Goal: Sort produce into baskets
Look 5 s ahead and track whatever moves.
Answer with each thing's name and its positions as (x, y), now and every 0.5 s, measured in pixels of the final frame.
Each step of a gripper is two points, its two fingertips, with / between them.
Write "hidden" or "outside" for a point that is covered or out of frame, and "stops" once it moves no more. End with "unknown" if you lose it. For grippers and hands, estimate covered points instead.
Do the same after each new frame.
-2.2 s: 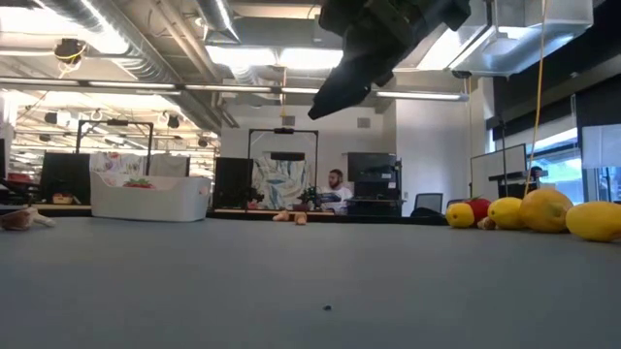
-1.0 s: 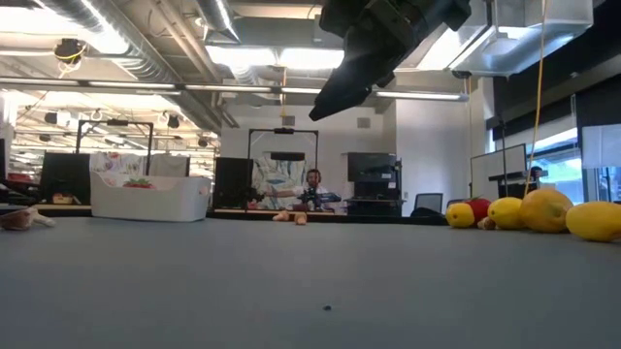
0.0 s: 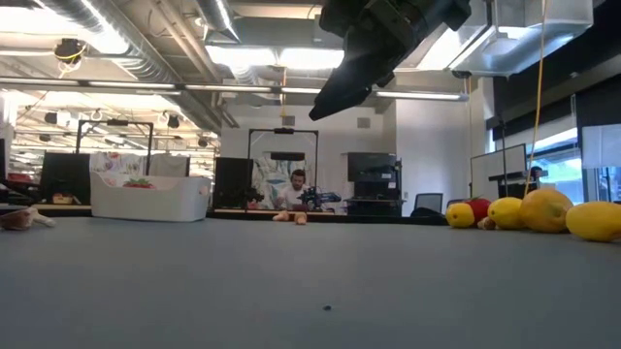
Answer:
brown-capped mushroom: (15, 220) (15, 220) (15, 220) (15, 220) (15, 220) (28, 218) (92, 172) (177, 108) (215, 72) (224, 64) (227, 62)
robot's left gripper: outside outside (54, 115)/(48, 96) (20, 171)/(47, 178) (13, 209)/(35, 218) (19, 224)/(28, 228) (79, 184)/(80, 183) (180, 107)/(175, 102) (220, 66)/(214, 62) (227, 65)/(221, 61) (229, 66)/(223, 63)
robot's right gripper: (318, 104)/(313, 119) (317, 106)/(314, 119) (314, 118)/(322, 123) (314, 118)/(321, 123) (313, 117)/(321, 123) (313, 118)/(321, 123) (312, 116)/(319, 121) (274, 61)/(277, 86) (244, 60)/(241, 92) (246, 47)/(239, 73) (237, 55)/(234, 67)

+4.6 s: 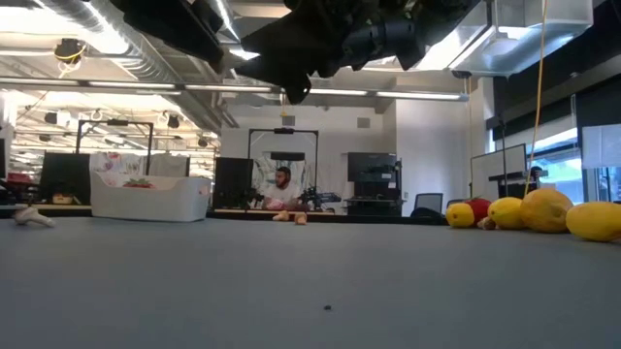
brown-capped mushroom: (225, 64) (227, 62) (227, 60) (230, 50) (319, 48) (438, 34) hidden hidden hidden hidden hidden
robot's left gripper: (228, 64)/(222, 61) (229, 66)/(223, 63) (229, 66)/(225, 60) (229, 76)/(220, 57) (201, 103)/(192, 86) (208, 103)/(195, 91) (221, 107)/(208, 102) (225, 110)/(212, 106) (224, 110)/(212, 106) (191, 118)/(179, 113) (88, 150)/(79, 152)
robot's right gripper: (245, 42)/(238, 66) (235, 58)/(232, 69) (233, 60)/(232, 61) (238, 55)/(237, 57) (329, 54)/(327, 56) (459, 33)/(456, 37) outside outside outside outside (486, 4)/(479, 25)

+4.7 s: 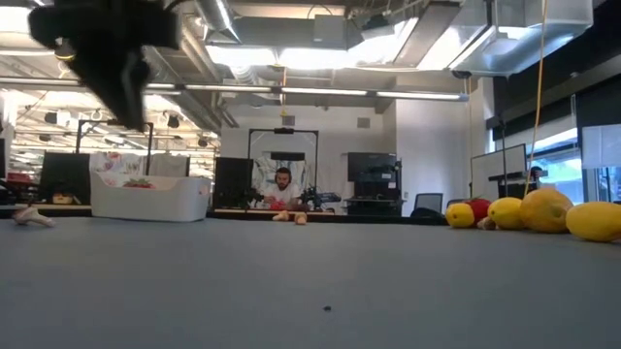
pale long-stemmed mushroom: (33, 217) (33, 217) (33, 217) (33, 217) (42, 211) (179, 124) (236, 59) (245, 43) stops
robot's left gripper: (142, 132)/(131, 129) (56, 169)/(45, 172) (49, 195)/(41, 201) (26, 216)/(18, 226) (29, 218)/(27, 220) (174, 140)/(171, 137) (235, 78)/(232, 72) (251, 65)/(248, 58) stops
robot's right gripper: outside (471, 42)/(466, 54) (459, 76)/(457, 82) (445, 62)/(442, 72) (439, 61)/(438, 69) (398, 62)/(399, 68) outside/(316, 6) (258, 7)/(266, 23) (251, 24)/(256, 31) (253, 36)/(258, 43) (246, 43)/(247, 45)

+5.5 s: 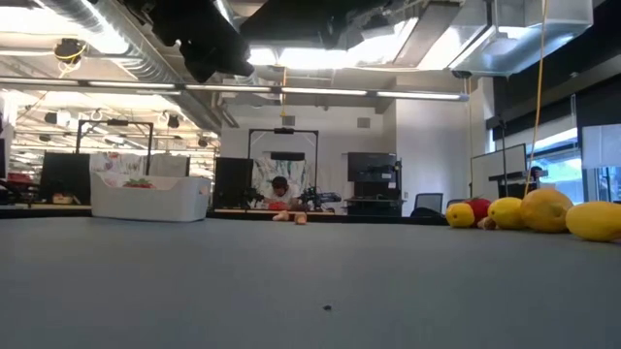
pale long-stemmed mushroom: (244, 39) (330, 33) (465, 45) (570, 68) hidden hidden hidden hidden hidden hidden hidden
robot's left gripper: (251, 72)/(245, 53) (244, 75)/(234, 53) (245, 75)/(235, 53) (245, 75)/(236, 53) (257, 59)/(246, 37) (260, 55)/(246, 37) (259, 56)/(246, 37) (259, 56)/(246, 36) (258, 57)/(248, 35) (263, 72)/(264, 58) (268, 124)/(277, 120)
robot's right gripper: (244, 34)/(245, 35) (319, 11)/(319, 12) (458, 36)/(457, 37) outside outside outside outside outside (448, 85)/(461, 87) (386, 121)/(401, 115) (374, 141)/(390, 137)

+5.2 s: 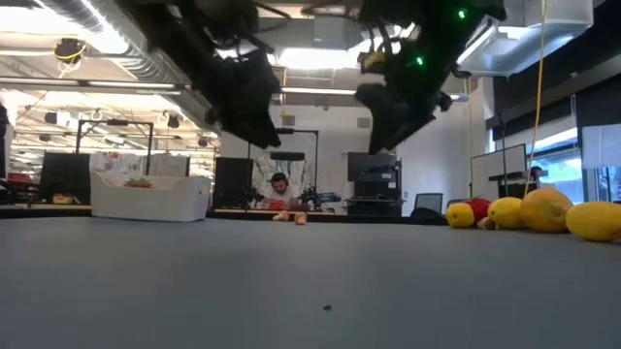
red-capped mushroom: (301, 218) (301, 218) (301, 218) (302, 218) (306, 218) (312, 207) (326, 150) (352, 100) (364, 78) (368, 72) (371, 68)
robot's left gripper: (268, 147)/(279, 146) (295, 181)/(306, 183) (300, 203)/(309, 204) (296, 217)/(305, 219) (302, 221)/(305, 222) (305, 214)/(306, 214) (317, 156)/(317, 156) (343, 108)/(343, 108) (354, 86)/(354, 86) (358, 80)/(358, 79) (359, 78)/(359, 77)
robot's right gripper: (373, 155)/(389, 151) (375, 166)/(391, 162) (375, 170)/(391, 166) (373, 183)/(390, 181) (373, 183)/(389, 181) (374, 184)/(390, 181) (389, 184)/(396, 179) (399, 105)/(404, 105) (382, 72)/(388, 79) (364, 65)/(368, 76) (366, 70)/(367, 72)

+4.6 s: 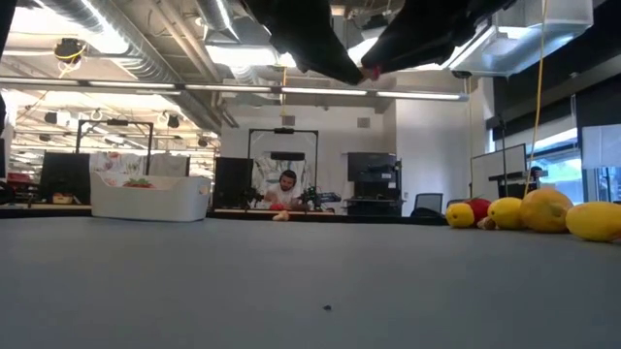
red-capped mushroom: (369, 71) (372, 68) (466, 55) (561, 41) (619, 47) hidden hidden hidden hidden hidden hidden
robot's left gripper: (358, 80)/(358, 79) (361, 76)/(361, 74) (341, 98)/(338, 89) (329, 112)/(324, 103) (330, 111)/(325, 102) (341, 102)/(335, 95) (341, 102)/(335, 95) (340, 104)/(335, 97) (315, 99)/(315, 96) (286, 125)/(293, 124) (276, 171)/(285, 173)
robot's right gripper: (364, 66)/(368, 75) (366, 69)/(367, 72) (387, 56)/(387, 59) (519, 30)/(514, 39) outside outside outside outside outside outside/(585, 27) outside/(578, 21)

